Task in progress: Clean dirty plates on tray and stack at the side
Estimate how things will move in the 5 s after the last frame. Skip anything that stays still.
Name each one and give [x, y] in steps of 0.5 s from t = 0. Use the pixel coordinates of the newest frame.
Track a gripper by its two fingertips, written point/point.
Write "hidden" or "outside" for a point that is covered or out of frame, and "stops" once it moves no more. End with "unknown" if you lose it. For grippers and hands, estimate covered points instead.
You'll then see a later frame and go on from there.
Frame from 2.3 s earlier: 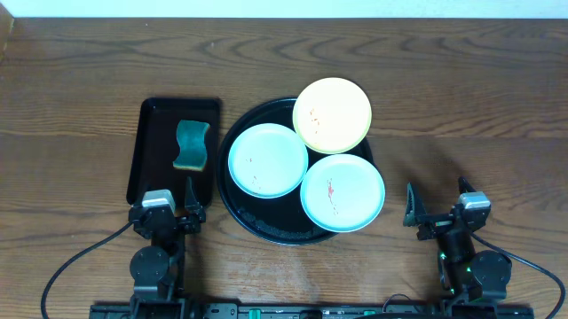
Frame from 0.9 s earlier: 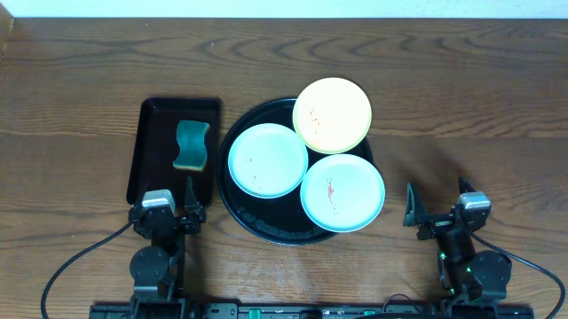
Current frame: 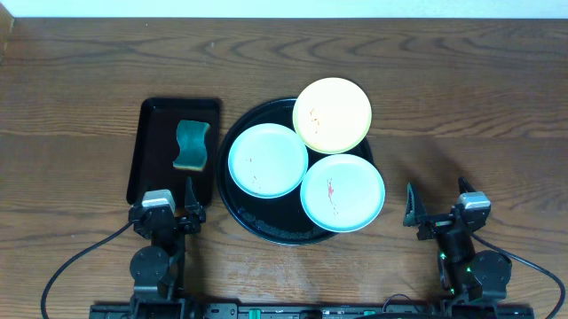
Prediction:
robot's left gripper: [151, 185]/[188, 179] [151, 185]/[188, 179] [151, 185]/[188, 179] [155, 179]/[193, 177] [153, 156]/[194, 156] [161, 137]/[201, 135] [181, 133]/[216, 131] [158, 129]/[196, 124] [155, 122]/[192, 115] [160, 121]/[196, 115] [176, 139]/[208, 138]
robot's right gripper: [411, 184]/[457, 178] [411, 184]/[457, 178] [412, 183]/[459, 177] [403, 182]/[449, 169] [397, 133]/[439, 113] [365, 120]/[404, 107] [328, 108]/[353, 100] [307, 135]/[324, 134] [298, 155]/[309, 154] [296, 162]/[300, 162] [297, 161]/[298, 161]

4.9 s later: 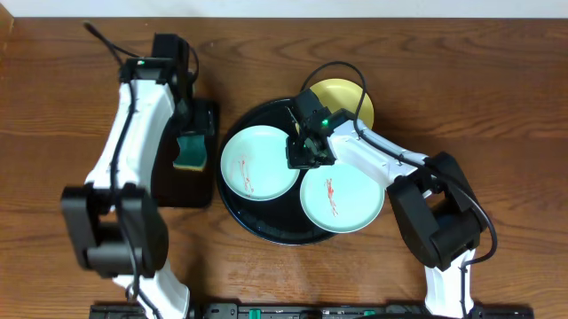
green and yellow sponge: [191, 145] [191, 145] [188, 143] [193, 140] [227, 128] [240, 150] [254, 159] [256, 157] [259, 155] [256, 158] [262, 150]
robot's left gripper: [172, 134]/[206, 131] [181, 153]/[207, 153] [185, 149]/[197, 149] [196, 144]/[199, 144] [226, 136]/[228, 136] [242, 157]/[244, 157] [257, 166]/[260, 166] [256, 169]/[258, 169] [259, 162]/[261, 162] [254, 166]/[257, 166] [260, 154]/[263, 154]

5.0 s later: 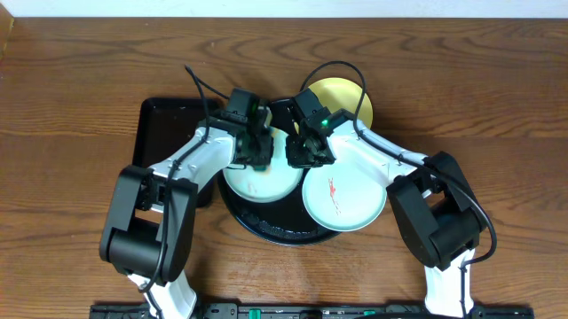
green and yellow sponge: [262, 150] [246, 163] [261, 173] [248, 160] [241, 165] [234, 155] [221, 144] [183, 150] [162, 156] [164, 160] [165, 160]
light green plate: [344, 191] [346, 180] stops
yellow plate: [333, 115] [314, 110] stops
robot's left gripper: [260, 154]/[263, 154] [242, 171]/[244, 171] [263, 184]/[265, 184] [244, 162]/[246, 162] [236, 176]/[239, 175] [258, 165]/[260, 165] [207, 146]/[209, 145] [153, 152]/[156, 150] [160, 162]/[163, 160] [164, 168]/[166, 166] [163, 166]/[166, 164]

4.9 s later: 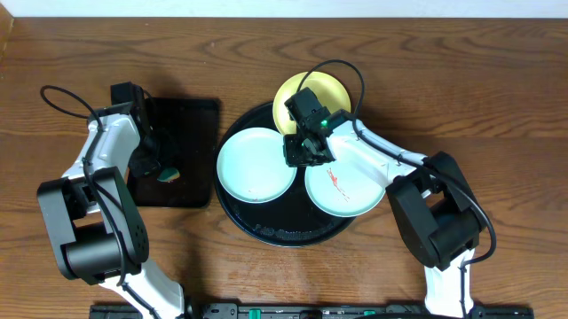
green and yellow sponge: [165, 160] [165, 158] [164, 155] [164, 154] [164, 153] [164, 152] [164, 152] [164, 152] [163, 150] stops
light green plate: [257, 165] [255, 165] [254, 163] [266, 134] [283, 118] [289, 109] [333, 104] [418, 121] [432, 145] stops
robot's left gripper: [164, 166]/[166, 165] [163, 163]/[165, 162] [163, 161]/[165, 160] [162, 160]/[165, 158] [162, 159]/[164, 157] [162, 158]/[164, 157] [162, 158]/[164, 157] [162, 158]/[164, 157] [162, 156]/[164, 154] stops
robot's right gripper: [289, 158]/[299, 158] [293, 157]/[293, 157] [289, 157]/[289, 157] [304, 114]/[304, 114] [307, 113]/[307, 113] [320, 106]/[320, 106] [336, 110]/[336, 110] [476, 126]/[476, 126] [471, 162]/[472, 162] [441, 135]/[465, 144] [374, 155]/[391, 152]

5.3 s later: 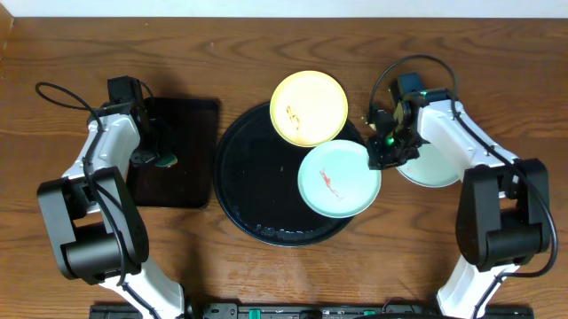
green and yellow sponge: [162, 146] [159, 145] [181, 137] [222, 145] [246, 153] [260, 161] [274, 169] [271, 151] [265, 178] [262, 172] [260, 167]
light green plate: [339, 178] [329, 168] [291, 167] [274, 174] [271, 176] [271, 176] [271, 176] [270, 176] [272, 186] [270, 182] [269, 178]
yellow plate: [309, 108] [309, 108] [309, 108] [310, 108] [310, 108] [310, 108] [310, 108] [310, 108] [292, 111] [295, 108] [298, 106]
robot's left gripper: [161, 152]/[163, 150] [159, 155]/[161, 153] [179, 139]/[182, 138] [220, 152]/[223, 151] [252, 157]/[255, 157] [263, 176]/[266, 176] [276, 175]/[278, 176] [259, 146]/[261, 147] [269, 189]/[272, 190] [283, 203]/[285, 204] [250, 168]/[252, 168]
robot's right gripper: [372, 166]/[374, 165] [372, 160]/[372, 160] [323, 158]/[323, 158] [309, 172]/[309, 172] stops

